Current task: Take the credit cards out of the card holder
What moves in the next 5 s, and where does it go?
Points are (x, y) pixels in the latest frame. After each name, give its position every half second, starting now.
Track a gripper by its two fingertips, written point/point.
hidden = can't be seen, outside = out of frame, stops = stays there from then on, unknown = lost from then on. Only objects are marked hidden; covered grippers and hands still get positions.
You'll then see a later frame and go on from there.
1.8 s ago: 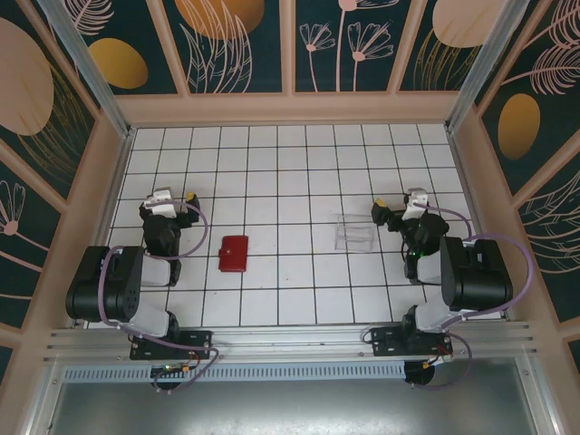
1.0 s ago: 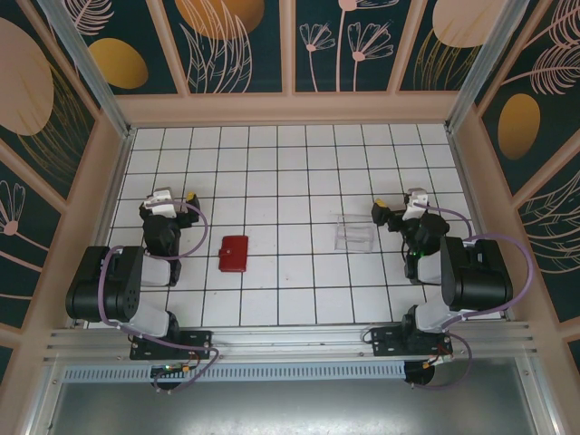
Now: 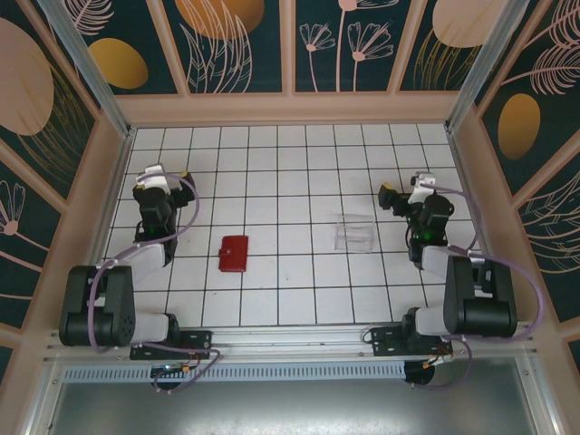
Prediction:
red card holder: (234, 254) (234, 254) (234, 254) (234, 254) (234, 254) (234, 254) (234, 254) (234, 254) (234, 254) (242, 254) (261, 256)
clear acrylic card stand: (354, 233) (354, 233) (354, 233) (354, 233) (353, 232) (333, 216) (300, 195) (293, 194) stops
robot's left gripper: (151, 177)/(183, 169) (188, 181)/(215, 172) (210, 214)/(237, 208) (203, 214)/(232, 210) (206, 213)/(235, 210) (210, 216)/(238, 213) (212, 220)/(239, 217) (212, 220)/(239, 217) (210, 237)/(235, 232) (232, 252)/(248, 250) (258, 252)/(267, 251)
robot's right gripper: (387, 182)/(417, 180) (389, 183)/(408, 188) (371, 211)/(382, 213) (372, 216)/(380, 218) (367, 218)/(371, 219) (350, 202)/(351, 202) (310, 178)/(310, 178) (305, 183)/(308, 183) (305, 183)/(314, 183) (303, 190)/(311, 190) (290, 232)/(299, 233)

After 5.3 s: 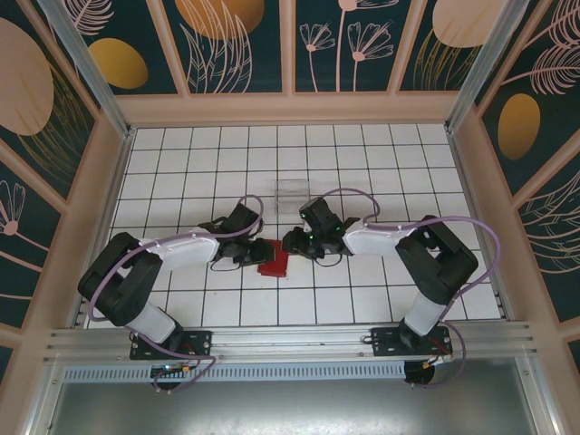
red card holder: (274, 257) (273, 258) (268, 255) (269, 256) (270, 256) (271, 255) (273, 254) (276, 254) (279, 255) (282, 256) (286, 258)
robot's left gripper: (266, 256)/(275, 254) (263, 254)/(275, 252) (253, 244)/(264, 244) (251, 242)/(256, 242) (253, 243)/(260, 243) (256, 246)/(257, 246) (262, 236)/(263, 236) (267, 236)/(268, 236) (267, 235)/(268, 235) (261, 237)/(262, 237) (257, 251)/(257, 251)
robot's right gripper: (281, 245)/(291, 248) (278, 248)/(281, 248) (276, 244)/(278, 245) (278, 245)/(279, 245) (278, 245)/(278, 245) (278, 245)/(280, 245) (278, 243)/(293, 245) (270, 242)/(287, 248) (272, 242)/(286, 247) (285, 248)/(294, 250) (297, 250)/(307, 252)

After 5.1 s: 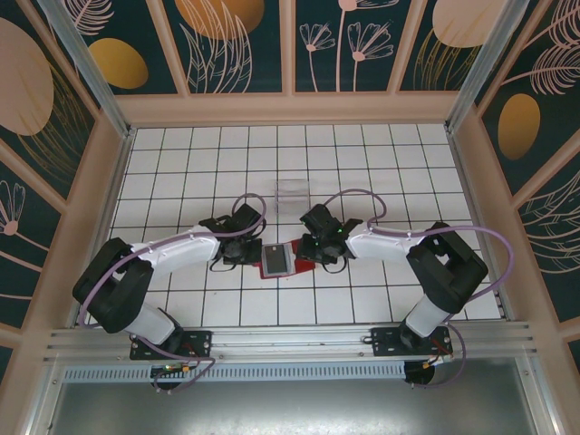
robot's left gripper: (256, 253)/(256, 253) (255, 254)/(257, 254) (248, 236)/(258, 236) (264, 237)/(270, 236) (271, 251)/(275, 250) (269, 256)/(276, 255) (266, 257)/(273, 256) stops
robot's right gripper: (299, 251)/(308, 253) (306, 258)/(316, 259) (315, 255)/(326, 257) (302, 232)/(312, 234) (287, 245)/(294, 247) (293, 258)/(300, 260) (293, 258)/(300, 260) (292, 257)/(300, 259) (287, 255)/(293, 257) (281, 253)/(287, 255) (278, 252)/(284, 253)

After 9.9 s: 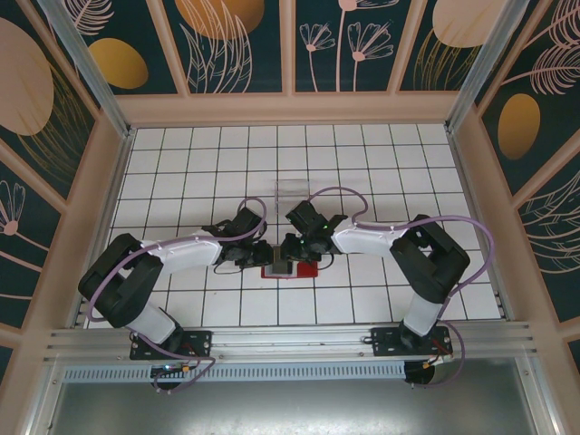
black credit card: (283, 260) (284, 260) (287, 260) (287, 260) (287, 260) (286, 260) (285, 260) (285, 260) (290, 259) (302, 252) (311, 230)
robot's right gripper: (281, 253)/(288, 254) (282, 251)/(289, 252) (287, 254)/(293, 255) (288, 250)/(294, 251) (292, 254)/(298, 256) (287, 253)/(293, 254) (287, 254)/(292, 255) (288, 254)/(289, 255) (295, 252)/(296, 253) (305, 247)/(305, 247) (314, 216)/(315, 216)

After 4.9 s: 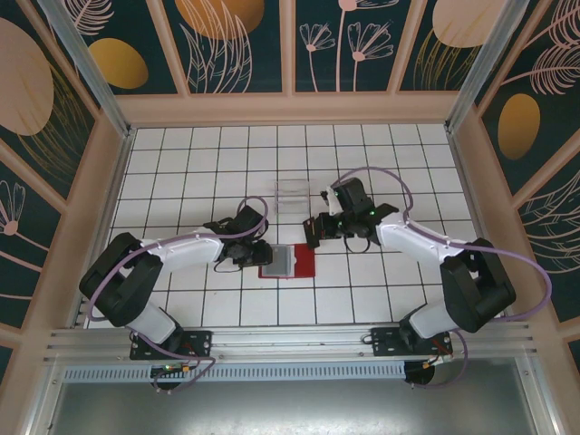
black credit card: (312, 233) (306, 218) (301, 204) (296, 194) (293, 200) (290, 194) (291, 196) (291, 204) (292, 204) (292, 202) (292, 198)
robot's left gripper: (263, 256)/(272, 255) (258, 256)/(267, 255) (256, 251)/(265, 249) (255, 250)/(264, 248) stops
robot's right gripper: (313, 224)/(313, 224) (312, 202)/(313, 202) (303, 185)/(303, 184) (291, 188)/(291, 188) (290, 195)/(290, 195) (286, 186)/(286, 186) (287, 191)/(287, 190) (286, 196)/(286, 196) (286, 205)/(285, 198) (289, 195)/(288, 186) (289, 184)/(288, 175)

